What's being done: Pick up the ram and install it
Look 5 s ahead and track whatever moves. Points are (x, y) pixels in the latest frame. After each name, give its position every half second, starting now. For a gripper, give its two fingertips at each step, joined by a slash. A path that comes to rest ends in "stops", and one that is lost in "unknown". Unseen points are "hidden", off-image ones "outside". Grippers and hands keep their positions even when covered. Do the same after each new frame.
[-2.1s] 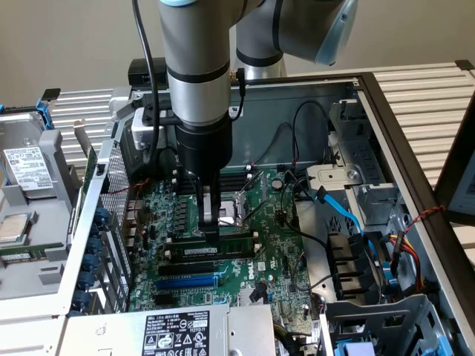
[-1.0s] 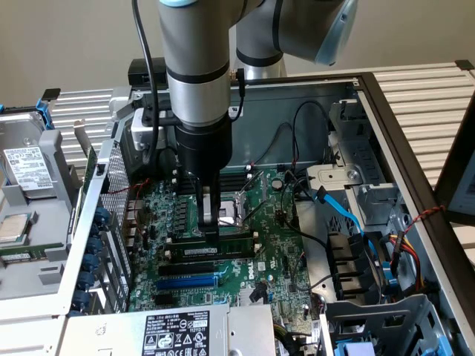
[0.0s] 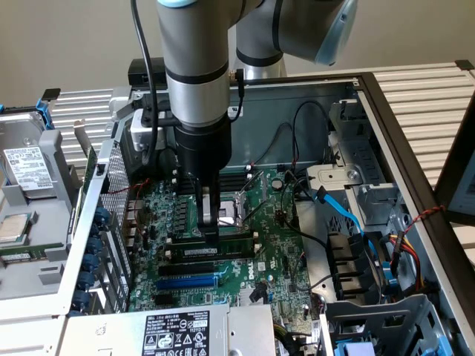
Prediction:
black robot gripper: (212, 243)/(212, 240) (212, 243)/(212, 240) (211, 241)/(211, 238) (211, 237)/(211, 234) (211, 232)/(211, 229) (210, 227)/(210, 224) (210, 223)/(210, 220) stops

